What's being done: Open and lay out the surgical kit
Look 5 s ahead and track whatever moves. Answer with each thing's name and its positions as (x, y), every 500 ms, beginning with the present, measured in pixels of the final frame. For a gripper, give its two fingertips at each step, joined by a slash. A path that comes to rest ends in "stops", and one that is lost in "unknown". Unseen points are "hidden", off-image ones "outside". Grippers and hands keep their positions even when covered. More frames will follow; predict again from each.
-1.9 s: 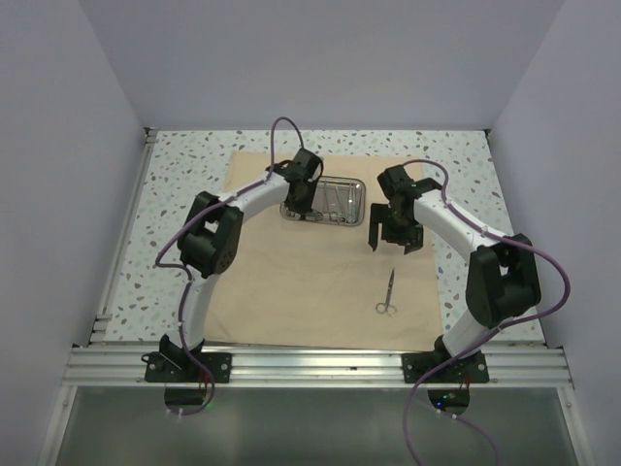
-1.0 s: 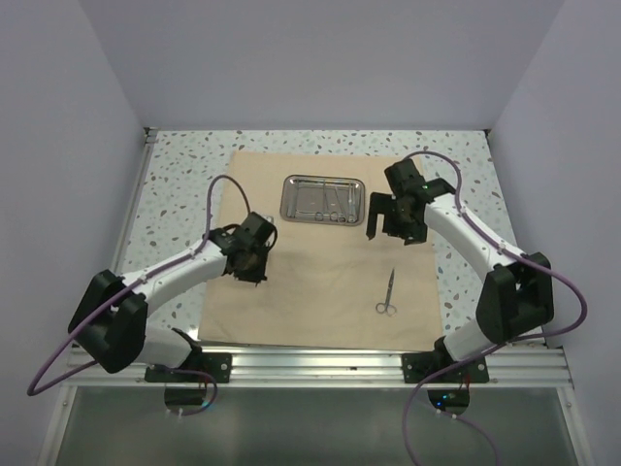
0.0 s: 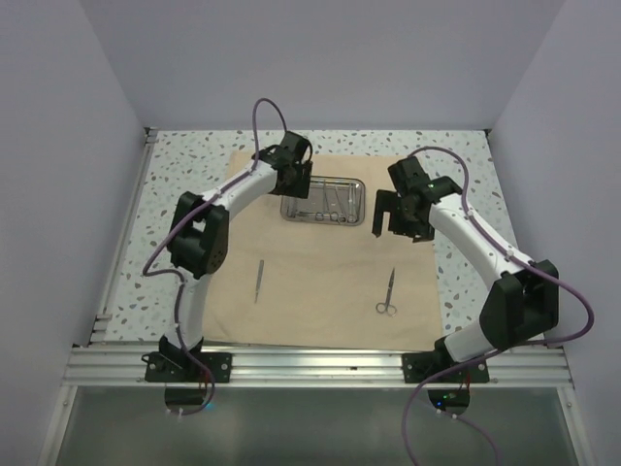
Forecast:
steel scalpel handle: (294, 197) (294, 197) (294, 197) (294, 197) (293, 197) (292, 196) (292, 190) (277, 242) (264, 293) stops
robot's left gripper: (281, 193)/(302, 196) (296, 170)/(308, 172) (297, 174)/(307, 175) (295, 183)/(304, 184) (300, 180)/(303, 180) (302, 180)/(302, 180) (301, 168)/(301, 168) (276, 241)/(276, 241) (260, 266)/(279, 268) (290, 190)/(308, 192) (293, 175)/(305, 176)

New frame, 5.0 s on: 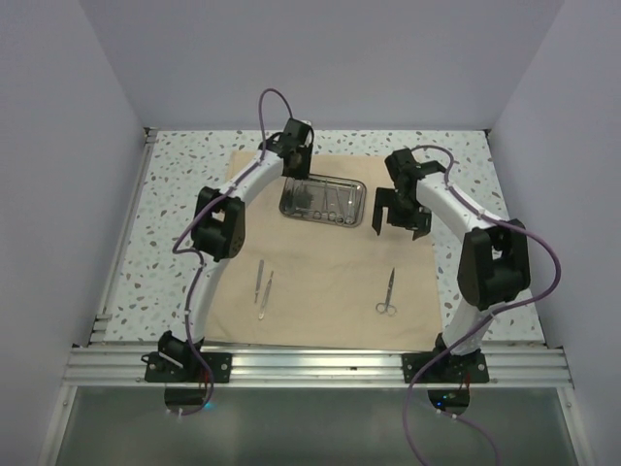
steel scalpel handle: (296, 197) (296, 197) (294, 197) (296, 200) (295, 182) (262, 269) (259, 295) stops
robot's left gripper: (294, 175)/(305, 177) (299, 183)/(307, 184) (299, 183)/(300, 183) (305, 184)/(305, 184) (303, 165)/(303, 165) (266, 257)/(266, 257) (274, 231)/(291, 232) (313, 185)/(324, 186) (322, 182)/(333, 183) (324, 186)/(328, 187) (319, 185)/(319, 185)
robot's right gripper: (380, 233)/(413, 238) (379, 235)/(411, 239) (380, 235)/(413, 239) (380, 237)/(413, 241) (379, 235)/(411, 240) (378, 231)/(411, 238) (379, 236)/(412, 242) (382, 237)/(415, 244) (388, 241)/(422, 247) (390, 244)/(424, 249) (392, 248)/(425, 252)

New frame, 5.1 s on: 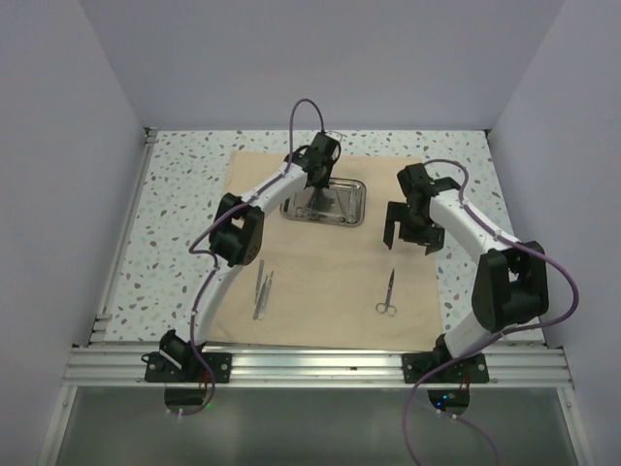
ring-handled steel clamp: (310, 203) (310, 200) (331, 233) (365, 281) (375, 294) stops
robot's left gripper: (319, 185)/(319, 185) (315, 188)/(315, 188) (336, 203)/(336, 203) (380, 260)/(380, 260) (379, 253)/(391, 253) (339, 182)/(349, 181) (332, 186)/(342, 186) (335, 184)/(345, 184) (334, 184)/(340, 185) (316, 186)/(319, 187) (317, 187)/(317, 187)
robot's right gripper: (392, 247)/(425, 252) (392, 226)/(426, 235) (407, 216)/(443, 230) (445, 224)/(483, 246) (451, 232)/(489, 254) (457, 228)/(497, 249) (449, 239)/(488, 258) (446, 242)/(486, 260) (444, 244)/(483, 262) (442, 250)/(481, 268) (441, 253)/(480, 270)

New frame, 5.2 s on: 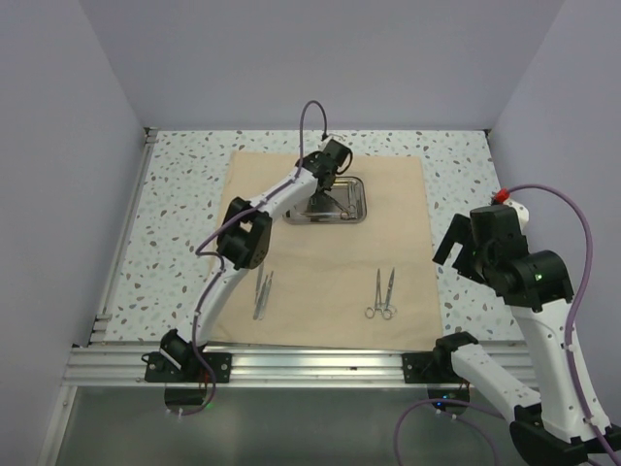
steel surgical scissors: (340, 205) (340, 205) (338, 204) (336, 203) (336, 203) (336, 203) (336, 202) (336, 201) (337, 198) (344, 191) (364, 245)
robot's left gripper: (313, 184)/(313, 184) (293, 185)/(314, 191) (261, 180)/(288, 183) (247, 223)/(272, 226) (242, 222)/(266, 225) (243, 224)/(265, 226) (243, 222)/(265, 225) (244, 219)/(266, 221) (245, 217)/(266, 219) (245, 213)/(266, 216) (259, 192)/(280, 194)
robot's right gripper: (441, 254)/(479, 271) (428, 249)/(467, 264) (360, 195)/(392, 204) (308, 183)/(337, 182) (311, 183)/(340, 180) (312, 193)/(340, 190) (327, 187)/(341, 186) (336, 185)/(336, 185) (336, 183)/(336, 183) (346, 161)/(346, 161) (382, 245)/(383, 246)

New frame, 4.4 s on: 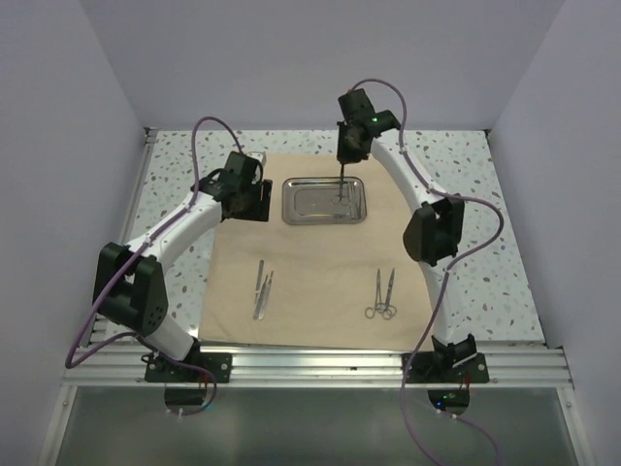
steel surgical scissors: (342, 184) (362, 238) (376, 283) stops
steel tweezers: (355, 200) (355, 200) (355, 200) (355, 200) (357, 202) (357, 202) (357, 202) (356, 204) (345, 234) (333, 268) (326, 286)
robot's left gripper: (244, 214)/(266, 216) (256, 196)/(277, 197) (264, 192)/(284, 193) (256, 205)/(277, 206) (254, 211)/(274, 213) (254, 212)/(274, 214) (253, 213)/(273, 215) (253, 209)/(273, 210) (248, 202)/(277, 203) (249, 175)/(282, 174) (285, 164)/(316, 165)
robot's right gripper: (343, 162)/(343, 162) (379, 237)/(380, 237) (370, 240)/(400, 243) (347, 181)/(359, 183) (356, 202)/(362, 202) (358, 206)/(363, 206) (357, 210)/(359, 210) (358, 207)/(358, 207) (331, 233)/(331, 233) (324, 294)/(331, 294) (337, 265)/(371, 271)

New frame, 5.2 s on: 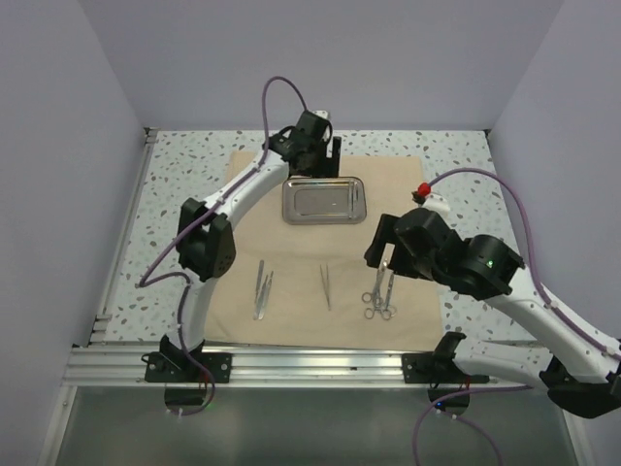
steel tweezers: (350, 199) (350, 199) (350, 199) (346, 197) (342, 195) (334, 199) (332, 200) (330, 201) (328, 202) (317, 205) (287, 211)
robot's left gripper: (306, 172)/(334, 174) (329, 183)/(352, 184) (347, 180)/(365, 181) (354, 188)/(355, 188) (349, 178)/(349, 178) (327, 176)/(341, 178) (327, 188)/(343, 192) (323, 198)/(339, 205) (330, 192)/(340, 197) (321, 195)/(321, 195) (286, 203)/(286, 203)
robot's right gripper: (365, 254)/(400, 262) (381, 259)/(420, 263) (396, 252)/(435, 256) (402, 254)/(441, 254) (402, 255)/(440, 255) (395, 257)/(433, 257) (396, 258)/(434, 257) (397, 258)/(435, 257) (398, 257)/(435, 257) (395, 258)/(431, 259) (387, 259)/(422, 261)

